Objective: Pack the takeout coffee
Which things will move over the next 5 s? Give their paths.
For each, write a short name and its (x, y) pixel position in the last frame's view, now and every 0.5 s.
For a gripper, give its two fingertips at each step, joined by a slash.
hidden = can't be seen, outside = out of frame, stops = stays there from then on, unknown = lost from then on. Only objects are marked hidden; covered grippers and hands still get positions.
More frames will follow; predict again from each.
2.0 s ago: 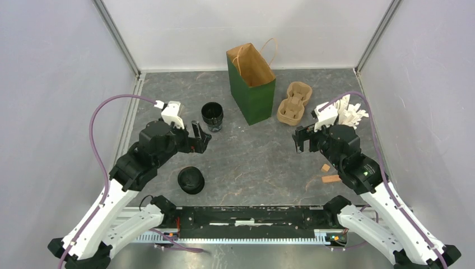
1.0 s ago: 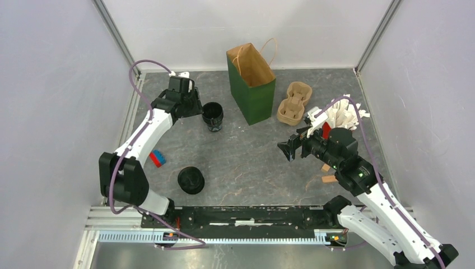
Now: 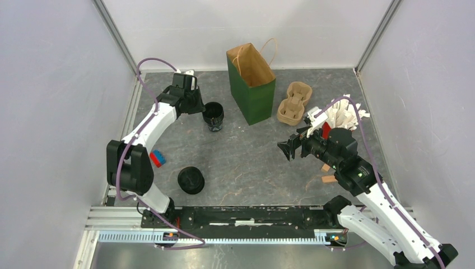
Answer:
black coffee cup: (213, 114) (213, 114) (214, 114) (214, 114) (214, 111) (212, 106) (215, 109) (229, 127) (244, 145) (254, 160) (252, 162)
robot's left gripper: (202, 109)/(204, 109) (202, 110)/(204, 109) (203, 110)/(203, 110) (204, 109)/(204, 109) (204, 106)/(204, 106) (201, 99)/(201, 99) (201, 100)/(201, 100) (233, 134)/(233, 134) (243, 150)/(243, 150) (245, 152)/(245, 152) (230, 142)/(239, 142)

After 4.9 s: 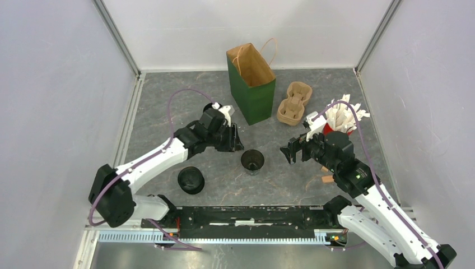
black plastic cup lid: (191, 180) (191, 180) (191, 180) (191, 180) (191, 180) (187, 179) (186, 176) (185, 173) (187, 168) (198, 157) (227, 152)
robot's left gripper: (236, 148)/(243, 148) (200, 141)/(213, 139) (190, 159)/(198, 155) (188, 166)/(196, 161) (188, 168)/(195, 163) (191, 168)/(193, 166) (191, 165)/(193, 164) (193, 163)/(193, 163) (195, 158)/(195, 158) (196, 152)/(196, 152) (221, 145)/(221, 145)
robot's right gripper: (280, 148)/(299, 136) (281, 149)/(299, 137) (281, 150)/(299, 138) (281, 150)/(298, 139) (281, 150)/(299, 139) (281, 150)/(299, 139) (281, 150)/(299, 139) (281, 150)/(299, 139) (281, 150)/(299, 139) (277, 148)/(294, 136) (265, 147)/(277, 131)

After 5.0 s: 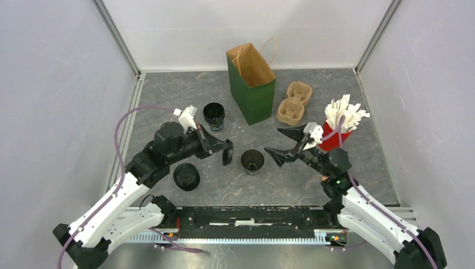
black plastic cup lid: (228, 152) (215, 178) (206, 195) (206, 195) (206, 195) (209, 192) (215, 188) (219, 185) (218, 184) (218, 185) hidden
robot's left gripper: (227, 144)/(227, 144) (234, 146)/(237, 146) (200, 149)/(216, 147) (163, 113)/(179, 109) (160, 118)/(174, 115) (160, 120)/(174, 117) (161, 121)/(176, 117) stops
robot's right gripper: (264, 148)/(276, 130) (262, 152)/(276, 132) (252, 162)/(265, 146) (224, 174)/(234, 159) (205, 189)/(213, 175) (208, 190)/(214, 178) (215, 182)/(220, 174) (217, 186)/(227, 168) (214, 189)/(224, 170) stops

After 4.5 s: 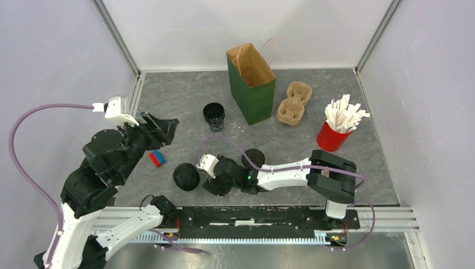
robot's left gripper: (162, 122)/(177, 118) (162, 122)/(178, 119) (162, 123)/(177, 119) (162, 123)/(177, 119) (162, 123)/(177, 119) (162, 123)/(177, 119) (162, 123)/(177, 120) (162, 123)/(177, 120) (162, 123)/(177, 120) (163, 124)/(178, 121) (182, 129)/(197, 127)
robot's right gripper: (213, 189)/(222, 171) (212, 191)/(221, 172) (212, 193)/(221, 173) (213, 196)/(221, 176) (213, 197)/(221, 177) (213, 199)/(220, 179) (213, 199)/(221, 179) (213, 199)/(221, 179) (214, 198)/(220, 180) (211, 192)/(218, 174) (229, 168)/(241, 151)

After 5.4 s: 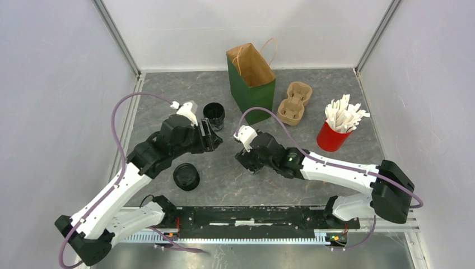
robot's left gripper: (207, 141)/(221, 139) (213, 142)/(225, 139) (219, 143)/(230, 140) (226, 145)/(235, 143) (230, 150)/(238, 148) (239, 151)/(245, 150) (243, 151)/(249, 150) (244, 155)/(250, 153) (246, 160)/(252, 159) stops
robot's right gripper: (244, 162)/(256, 147) (247, 163)/(260, 147) (251, 162)/(264, 147) (252, 161)/(266, 145) (260, 154)/(271, 144) (261, 152)/(269, 145) (259, 153)/(265, 147) (257, 157)/(263, 151) (257, 157)/(263, 151) (261, 158)/(267, 152) (264, 156)/(268, 152)

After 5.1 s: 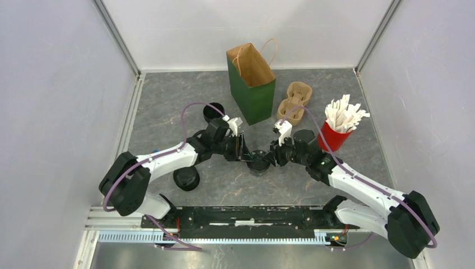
black plastic cup lid: (258, 161) (260, 161) (260, 161) (259, 162) (257, 164) (256, 167) (257, 170) stops
robot's right gripper: (264, 156)/(268, 152) (267, 156)/(270, 153) (267, 158)/(271, 154) (267, 158)/(270, 155) (261, 160)/(265, 154) (260, 163)/(268, 152) (261, 166)/(270, 155) (261, 168)/(271, 157) (262, 174)/(271, 166) (261, 176)/(271, 168) (263, 168)/(273, 161)

